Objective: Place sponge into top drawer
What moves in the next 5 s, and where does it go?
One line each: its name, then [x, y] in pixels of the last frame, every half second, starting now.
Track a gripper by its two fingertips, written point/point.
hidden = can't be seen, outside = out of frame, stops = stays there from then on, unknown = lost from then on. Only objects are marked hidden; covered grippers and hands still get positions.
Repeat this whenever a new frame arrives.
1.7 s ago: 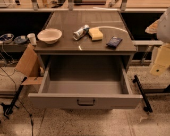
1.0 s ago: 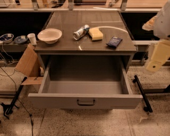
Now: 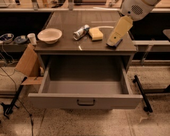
robot gripper: [109, 44]/[118, 11] [106, 45]/[116, 13] [100, 48]/[110, 19] [93, 47]/[104, 22] [90, 46]/[102, 23] [90, 45]/[102, 23] [87, 43]/[99, 23] [84, 40]/[95, 23] [82, 37]/[92, 23] [81, 37]/[101, 26] [80, 37]/[104, 29]

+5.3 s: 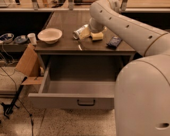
yellow sponge: [96, 34] [94, 34] [96, 34] [102, 31] [105, 29] [100, 34] [95, 41] [92, 48] [89, 54] [91, 60] [93, 66]
robot gripper: [80, 38]/[104, 30] [84, 38]/[99, 31] [91, 38]/[101, 31] [96, 35]/[106, 28] [99, 33]/[109, 25] [94, 39]/[105, 29] [90, 47]/[100, 36] [87, 53]/[97, 43] [85, 59]/[94, 50] [87, 65]/[96, 56] [88, 70]/[97, 62]

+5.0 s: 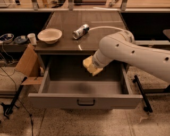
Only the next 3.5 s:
yellow sponge: [93, 66] [93, 70] [94, 72] [93, 72] [93, 72] [92, 72] [92, 73] [92, 80]
robot gripper: [88, 70]/[97, 62] [88, 75]/[97, 66] [90, 76]/[98, 68] [89, 76]/[98, 68] [89, 76]/[97, 68] [88, 76]/[97, 68] [88, 76]/[97, 68] [83, 80]/[100, 67]

